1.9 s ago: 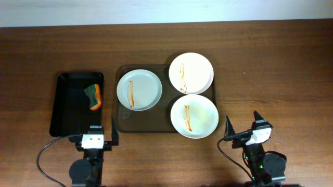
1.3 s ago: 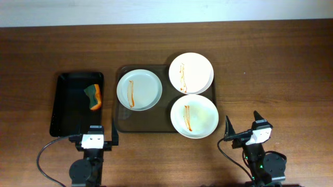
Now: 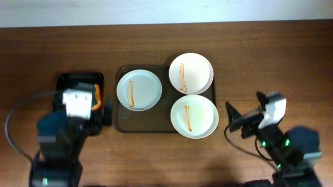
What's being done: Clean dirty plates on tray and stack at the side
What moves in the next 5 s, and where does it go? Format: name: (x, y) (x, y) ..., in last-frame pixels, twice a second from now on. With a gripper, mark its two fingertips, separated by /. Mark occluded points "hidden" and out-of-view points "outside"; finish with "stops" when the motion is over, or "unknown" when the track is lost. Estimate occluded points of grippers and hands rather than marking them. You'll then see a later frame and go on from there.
orange and green sponge: (93, 97) hidden hidden (93, 97) (93, 97) (93, 97) (99, 99) (115, 103) (131, 107) (131, 99) (135, 98)
pale blue plate: (139, 90) (139, 90) (139, 90) (139, 90) (139, 95) (139, 96) (139, 97) (140, 98) stops
robot's left gripper: (75, 92)/(109, 98) (97, 85)/(124, 92) (61, 76)/(89, 68) (64, 77)/(90, 69) (65, 82)/(92, 74) (72, 85)/(95, 78) (93, 99)/(99, 98) (91, 75)/(91, 75) (134, 97)/(134, 97) (127, 96)/(127, 96) (141, 92)/(141, 92)
robot's right gripper: (228, 100)/(256, 91) (193, 76)/(208, 72) (165, 72)/(178, 72) (158, 87)/(164, 86) (161, 94)/(162, 94) (161, 96)/(161, 96) stops

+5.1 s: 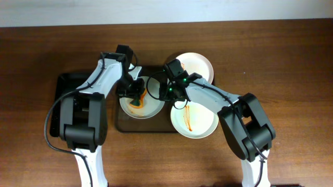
orange and green sponge: (138, 99) (126, 75) (93, 71) (86, 70) (88, 69) (88, 69) (93, 71) (118, 89) (142, 106) (139, 94) (125, 78)
pale blue plate: (142, 97) (142, 97) (146, 92) (148, 87) (144, 92) (140, 103) (139, 102) (143, 99) (146, 96) (146, 89) (147, 90)
robot's left gripper: (139, 98)/(139, 98) (128, 75)/(128, 75) (86, 67)/(86, 67) (85, 67)/(85, 67) (88, 67)/(88, 67) (88, 66)/(88, 66) (89, 65)/(89, 65) (140, 86)/(140, 86) (141, 109)/(141, 109) (131, 100)/(131, 100) (124, 58)/(124, 58)
robot's right gripper: (163, 96)/(163, 96) (163, 97)/(163, 97) (168, 93)/(168, 93) (164, 81)/(164, 81) (168, 86)/(168, 86) (154, 88)/(163, 85) (159, 93)/(160, 93) (168, 96)/(169, 96) stops

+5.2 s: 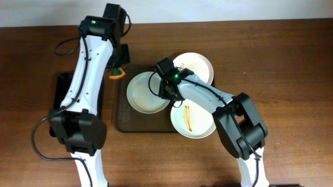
orange and green sponge: (117, 73) (102, 72) (89, 70) (93, 70) (97, 70) (101, 70) (103, 70) (101, 71) (105, 74) (126, 89) (142, 102)
pale blue plate: (148, 92) (149, 86) (155, 76) (188, 84) (222, 92) (249, 98) stops
cream plate: (195, 116) (195, 116) (195, 116) (195, 116) (195, 116) (195, 117) (195, 120) (186, 116) (154, 110) (152, 108) (151, 106)
robot's left gripper: (116, 65)/(116, 65) (106, 66)/(106, 66) (88, 68)/(88, 68) (89, 68)/(89, 68) (89, 68)/(89, 68) (102, 68)/(102, 68) (101, 68)/(101, 68) (100, 68)/(100, 68) (100, 67)/(100, 67) (126, 78)/(126, 78) (147, 106)/(147, 106)
robot's right gripper: (166, 94)/(172, 95) (180, 79)/(180, 79) (169, 75)/(169, 75) (236, 76)/(236, 76) (262, 101)/(270, 107) (212, 118)/(216, 119) (220, 114)/(224, 115) (213, 120)/(214, 120) (173, 107)/(180, 108) (173, 107)/(174, 107) (172, 108)/(172, 108)

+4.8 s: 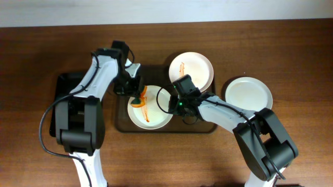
orange and green sponge: (139, 98) (146, 109) (142, 94) (155, 117) (144, 97) (140, 89) (135, 80) stops
cream plate: (151, 108) (152, 104) (151, 98) (152, 106) (151, 102) (149, 106) (149, 108) (169, 100) (183, 90) (195, 88) (242, 89)
robot's left gripper: (139, 96)/(139, 96) (153, 121)/(153, 121) (139, 89)/(139, 89) (157, 118)/(157, 118) (140, 93)/(140, 93) (151, 95)/(151, 95) (135, 68)/(135, 68) (134, 72)/(134, 72) stops
robot's right gripper: (172, 107)/(172, 107) (172, 107)/(172, 107) (171, 104)/(171, 104) (172, 106)/(172, 106) (172, 106)/(172, 106) (170, 108)/(170, 108) (167, 102)/(174, 103) (197, 99)/(197, 99) (193, 85)/(193, 85) (171, 101)/(171, 101) (270, 106)/(271, 106)

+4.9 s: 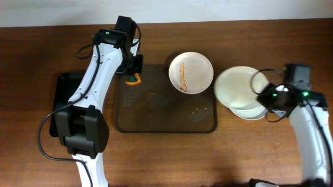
orange and green sponge: (133, 79) (133, 79) (133, 79) (133, 79) (133, 79) (147, 89) (149, 101) (151, 100) (161, 95) (154, 95) (159, 93)
cream plate: (242, 88) (245, 94) stops
pale pink plate: (191, 73) (191, 73) (187, 88) (173, 104) (166, 100) (163, 96) (161, 96) (163, 95) (165, 90) stops
robot's left gripper: (134, 73)/(134, 73) (133, 73)/(133, 73) (133, 73)/(133, 73) (134, 73)/(134, 73) (134, 73)/(134, 73) (149, 84)/(149, 84) (159, 101)/(159, 101) (152, 87)/(152, 87) (162, 98)/(162, 98) (147, 94)/(147, 94) (159, 86)/(159, 86)
robot's right gripper: (261, 99)/(261, 99) (241, 77)/(250, 82) (205, 90)/(207, 91) (180, 99)/(192, 99) (183, 101)/(188, 102) (184, 98)/(184, 98) stops

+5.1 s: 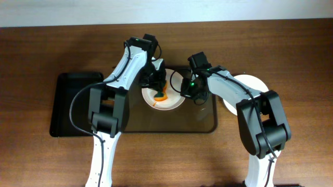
orange and green sponge: (161, 93) (145, 64) (137, 58) (136, 58) (138, 59) (140, 63) (153, 97) (149, 81) (145, 64) (140, 48) (143, 55)
pale pink plate: (164, 89) (166, 92) (192, 82) (182, 89) (162, 102) (164, 94) (166, 92) (175, 92) (184, 92) (194, 92) (232, 90)
robot's left gripper: (162, 90)/(162, 90) (145, 73)/(145, 73) (134, 49)/(134, 49) (135, 52)/(135, 52) (137, 52)/(137, 52) (140, 57)/(140, 57) (152, 94)/(152, 94) (157, 91)/(157, 91) (146, 40)/(146, 40) (140, 45)/(140, 45) (143, 52)/(143, 52)
robot's right gripper: (184, 96)/(184, 96) (184, 96)/(184, 96) (216, 87)/(216, 87) (209, 83)/(209, 83) (177, 94)/(190, 93) (186, 97)/(186, 97) (188, 98)/(188, 98) (188, 97)/(188, 97) (187, 96)/(188, 96) (214, 86)/(214, 86) (216, 90)/(216, 90)

